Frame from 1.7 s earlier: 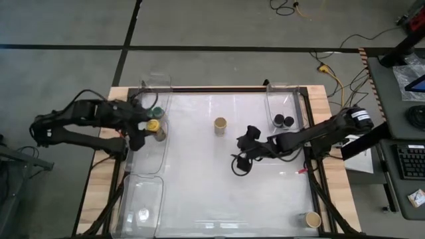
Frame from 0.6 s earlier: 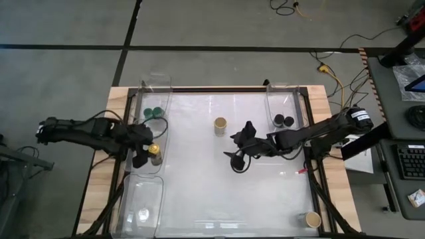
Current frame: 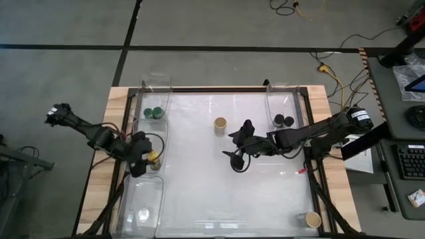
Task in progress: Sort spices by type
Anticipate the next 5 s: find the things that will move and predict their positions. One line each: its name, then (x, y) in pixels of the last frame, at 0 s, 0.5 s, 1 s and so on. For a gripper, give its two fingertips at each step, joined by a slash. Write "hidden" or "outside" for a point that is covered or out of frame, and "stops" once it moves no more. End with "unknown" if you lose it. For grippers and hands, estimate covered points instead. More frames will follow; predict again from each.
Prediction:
robot's left gripper: (154, 154)/(154, 162) (154, 155)/(154, 164) (155, 157)/(155, 167) (153, 159)/(154, 170) (155, 157)/(155, 169) (161, 146)/(162, 158) (177, 134)/(181, 148) (191, 139)/(196, 153) (202, 147)/(207, 160) stops
robot's right gripper: (223, 151)/(229, 135) (223, 151)/(229, 135) (223, 151)/(229, 135) (223, 151)/(229, 135) (223, 151)/(228, 135) (230, 144)/(237, 129) (278, 136)/(288, 124) (294, 141)/(303, 129) (298, 146)/(305, 133) (297, 147)/(303, 134) (297, 145)/(302, 137)

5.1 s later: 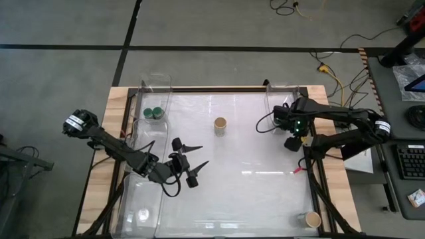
yellow-lidded spice jar: (299, 142) (283, 141) (264, 140) (242, 144) (234, 154) (230, 159) stops
robot's left gripper: (204, 147)/(209, 160) (203, 147)/(209, 160) (203, 148)/(208, 161) (195, 156)/(200, 169) (191, 155)/(195, 168) (191, 156)/(196, 169) (193, 159)/(197, 172) (200, 151)/(205, 163) (214, 141)/(216, 154) (228, 148)/(229, 161) (230, 144)/(232, 156)
robot's right gripper: (296, 145)/(300, 137) (290, 144)/(295, 137) (264, 144)/(265, 134) (242, 151)/(242, 141) (233, 161)/(232, 151) (233, 164)/(233, 152) (232, 162)/(231, 148) (240, 154)/(241, 138) (248, 158)/(250, 144) (245, 171)/(245, 157) (245, 175)/(246, 162)

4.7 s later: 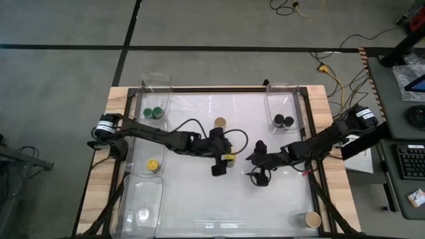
yellow-lidded spice jar: (230, 159) (230, 159) (230, 159) (230, 159) (230, 159) (216, 157) (183, 153) (150, 148) (137, 150) (139, 156) (141, 160)
robot's left gripper: (232, 146)/(233, 159) (232, 145)/(233, 159) (234, 148)/(234, 163) (232, 149)/(232, 164) (232, 150)/(232, 162) (225, 155)/(224, 165) (185, 153)/(183, 163) (146, 139)/(144, 150) (135, 140)/(135, 149) (141, 148)/(140, 157) (141, 153)/(141, 163)
robot's right gripper: (246, 173)/(246, 160) (244, 176)/(245, 163) (243, 177)/(244, 164) (243, 177)/(244, 164) (243, 176)/(244, 164) (243, 176)/(244, 164) (243, 177)/(243, 165) (235, 176)/(235, 166) (231, 165)/(234, 155) stops

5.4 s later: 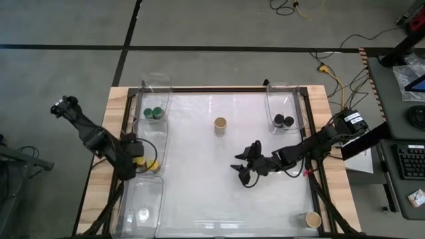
robot's left gripper: (142, 156)/(142, 166) (143, 156)/(144, 166) (140, 155)/(141, 165) (140, 157)/(142, 167) (142, 158)/(144, 167) (143, 160)/(145, 169) (143, 160)/(145, 170) (143, 160)/(145, 171) (143, 160)/(145, 171) (143, 159)/(145, 172) (127, 153)/(129, 166)

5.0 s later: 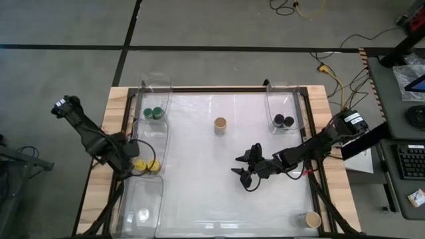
wooden-lidded spice jar: (220, 127) (220, 127) (220, 127) (220, 127) (220, 127) (219, 127) (216, 131) (210, 136) (205, 138) (201, 139) (196, 142)
robot's left gripper: (127, 153)/(129, 166) (131, 152)/(134, 164) (130, 154)/(132, 167) (149, 137)/(151, 151) (151, 109)/(161, 121) (170, 103)/(178, 115) (193, 105)/(200, 117) (203, 115)/(209, 127) (201, 126)/(205, 138) (198, 129)/(203, 141) (193, 122)/(199, 133)
robot's right gripper: (231, 169)/(235, 160) (231, 169)/(235, 160) (231, 169)/(235, 159) (230, 155)/(234, 147) (230, 129)/(234, 121) (228, 115)/(230, 107) (221, 124)/(222, 117) (214, 138)/(215, 131) (208, 148)/(208, 141) (206, 152)/(207, 144) (208, 134)/(211, 127)

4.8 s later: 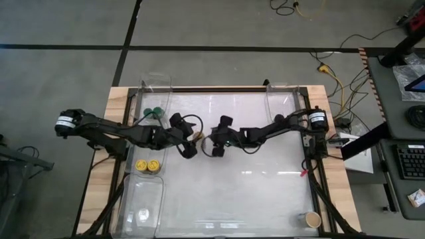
wooden-lidded spice jar: (198, 140) (194, 145) (191, 149) (189, 152) hidden hidden hidden hidden hidden hidden hidden
robot's left gripper: (197, 125)/(202, 137) (192, 125)/(198, 136) (191, 134)/(195, 146) (192, 139)/(195, 151) (189, 138)/(195, 150) (188, 140)/(196, 151) (187, 143)/(196, 155) (183, 146)/(191, 159) (187, 148)/(192, 162) stops
robot's right gripper: (209, 137)/(211, 129) (202, 141)/(204, 134) (197, 153)/(198, 147) (197, 157)/(198, 151) (198, 157)/(199, 151) (201, 161)/(201, 154) (202, 164)/(202, 156) stops

